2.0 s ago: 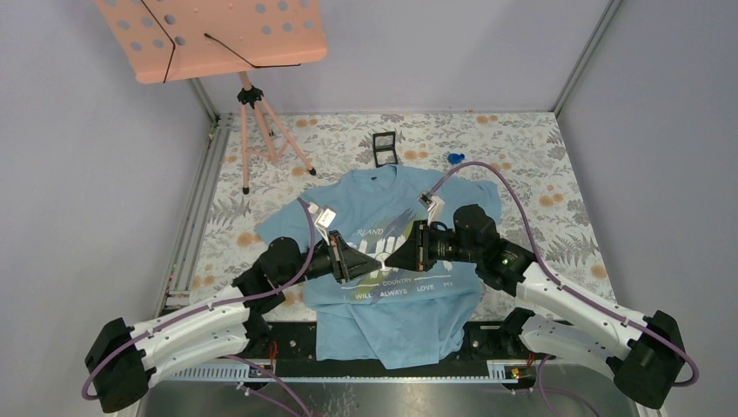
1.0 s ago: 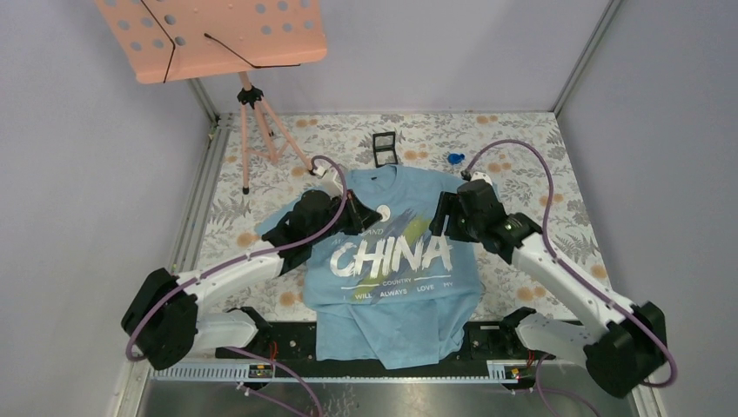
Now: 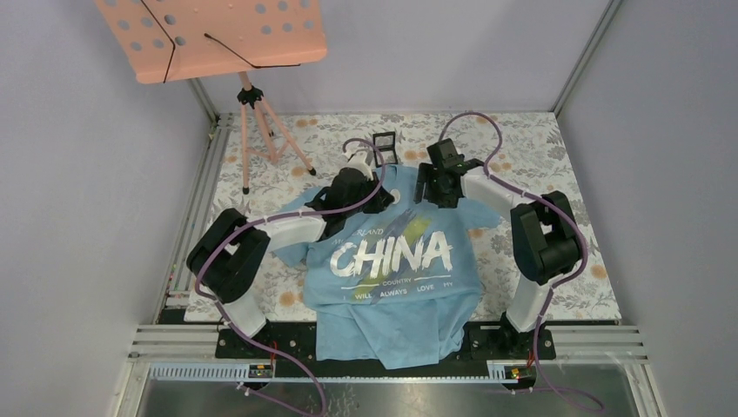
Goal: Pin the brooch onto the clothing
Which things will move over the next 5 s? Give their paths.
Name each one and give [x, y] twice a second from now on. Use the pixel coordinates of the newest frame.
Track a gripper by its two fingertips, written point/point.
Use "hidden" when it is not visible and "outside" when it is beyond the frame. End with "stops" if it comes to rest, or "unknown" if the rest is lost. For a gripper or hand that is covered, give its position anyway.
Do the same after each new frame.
round brooch: [393, 196] [363, 198] [337, 200] hidden hidden hidden hidden hidden hidden hidden [377, 201]
robot's left gripper: [391, 197]/[392, 197] [341, 202]/[341, 202] [336, 202]/[337, 202] [339, 208]/[340, 208] [359, 207]/[359, 207] [362, 210]/[363, 210] [363, 210]/[364, 210] [363, 211]/[363, 212] [364, 212]/[364, 212] [368, 212]/[369, 212] [376, 205]/[377, 205]
robot's right gripper: [417, 201]/[439, 205] [369, 202]/[388, 204] [370, 209]/[386, 211] [378, 213]/[379, 213] [378, 213]/[378, 213] [371, 208]/[371, 208] [367, 207]/[367, 207] [367, 213]/[367, 213] [367, 218]/[381, 220] [376, 221]/[392, 223] [391, 229]/[406, 230]

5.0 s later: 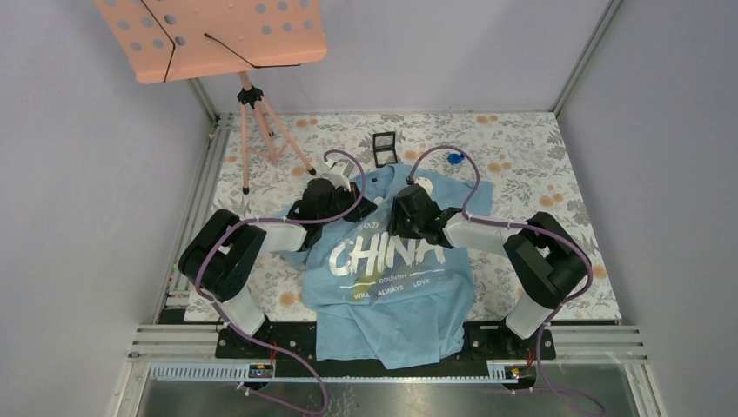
round brooch: [377, 202] [376, 197] [377, 199] [376, 200] [375, 200] [374, 200] [372, 203] [374, 210] [378, 217] [380, 222] [381, 225]
robot's left gripper: [376, 205]/[376, 205] [375, 201]/[375, 201] [375, 202]/[375, 202] [375, 204]/[375, 204] [374, 203]/[374, 203] [373, 204]/[374, 204] [372, 205]/[372, 205] [371, 210]/[371, 210] [375, 221]/[375, 221] stops
robot's right gripper: [389, 227]/[403, 229] [383, 225]/[402, 225] [369, 216]/[385, 214] [370, 216]/[373, 216] [369, 216]/[370, 216] [368, 218]/[368, 218] [371, 219]/[377, 219] [390, 221]/[406, 217] [386, 232]/[397, 226] [382, 231]/[391, 226] [383, 229]/[388, 226]

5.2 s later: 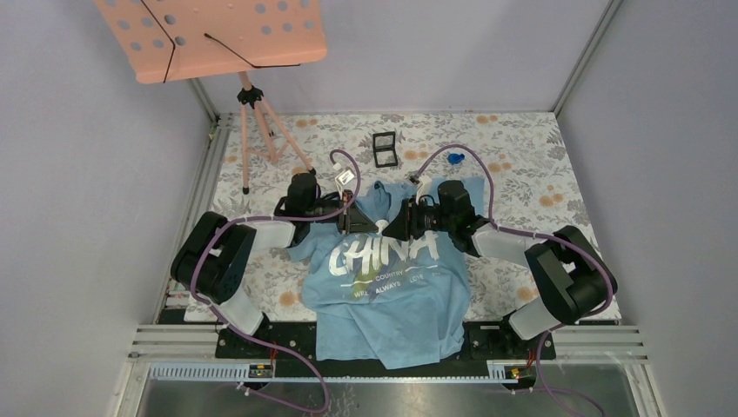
robot's left gripper: [379, 228]/[379, 229] [380, 232]/[380, 232] [380, 230]/[380, 231] [379, 230]/[379, 230] [378, 226]/[378, 226] [358, 212]/[373, 222] [323, 209]/[349, 207] [324, 205]/[347, 198] [333, 202]/[346, 198] [337, 200]/[340, 199] [326, 194]/[327, 194]
robot's right gripper: [383, 231]/[388, 228] [382, 234]/[386, 232] [382, 231]/[385, 231] [381, 229]/[385, 230] [382, 226]/[388, 227] [423, 210]/[443, 212] [461, 213]/[487, 221] [463, 195]/[485, 205] [462, 182]/[482, 193] [468, 186]/[471, 188] [479, 181]/[479, 181]

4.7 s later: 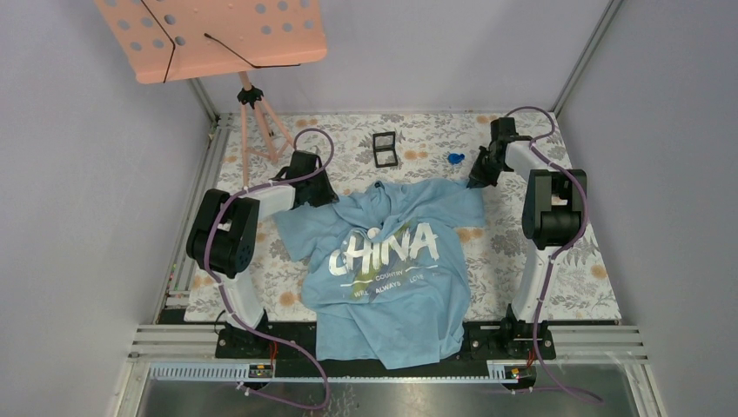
round brooch: [374, 233] hidden hidden [381, 191] [381, 191] [381, 192] [382, 192] [390, 199] [396, 203] stops
robot's left gripper: [336, 199]/[337, 199] [320, 190]/[321, 190] [315, 174]/[316, 173] [304, 175]/[320, 168] [319, 181]/[340, 174] [333, 198]/[354, 192] [334, 190]/[354, 182] [332, 192]/[351, 182] [329, 189]/[350, 181] [364, 175]/[384, 176] [366, 185]/[372, 186]
robot's right gripper: [469, 186]/[469, 186] [491, 172]/[491, 172] [501, 171]/[501, 171] [499, 167]/[514, 175] [479, 215]/[499, 230] [461, 261]/[479, 270] [471, 273]/[471, 273] [478, 292]/[478, 292] [485, 299]/[485, 299] stops

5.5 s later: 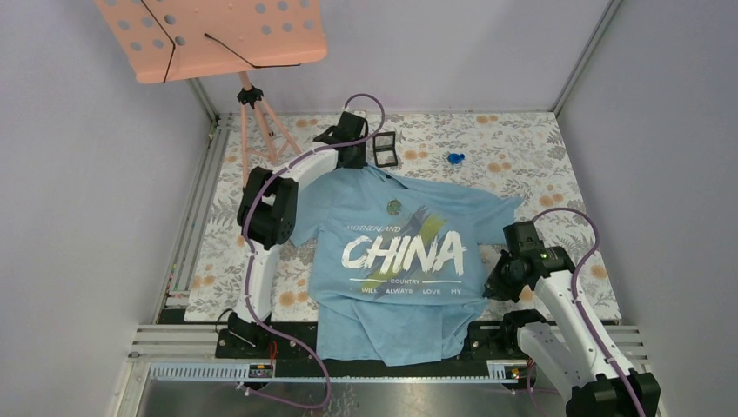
robot's left gripper: [360, 165]/[361, 165] [350, 169]/[371, 170] [343, 187]/[367, 185] [340, 235]/[363, 233] [337, 234]/[360, 233] [337, 237]/[360, 237] [385, 275]/[402, 295] [402, 288]/[408, 297] [392, 295]/[392, 296] [381, 300]/[382, 301] [386, 297]/[387, 298]
robot's right gripper: [485, 295]/[485, 295] [472, 272]/[496, 287] [457, 209]/[482, 221] [453, 184]/[473, 191] [459, 181]/[475, 186] [459, 199]/[480, 204] [457, 199]/[483, 203] [431, 203]/[456, 205] [422, 198]/[445, 205] [422, 195]/[438, 202] [423, 184]/[436, 189]

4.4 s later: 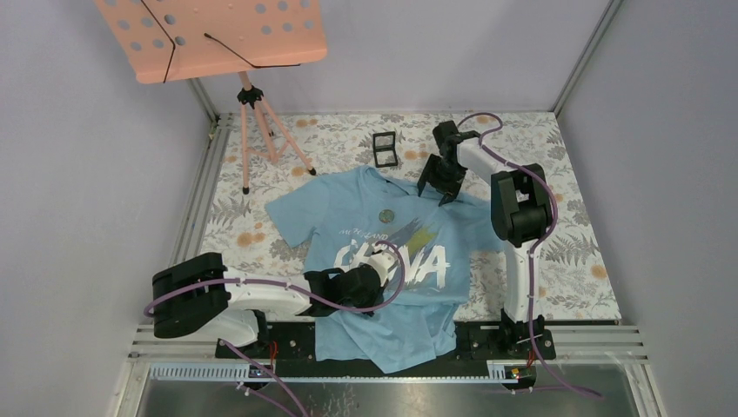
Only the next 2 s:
robot's left gripper: [381, 300]/[382, 300] [385, 298]/[386, 298] [370, 269]/[396, 284] [305, 208]/[337, 204] [248, 185]/[286, 184]
robot's right gripper: [421, 195]/[440, 204] [423, 186]/[435, 191] [424, 178]/[452, 184] [470, 186]/[503, 192] [495, 200]/[531, 203]

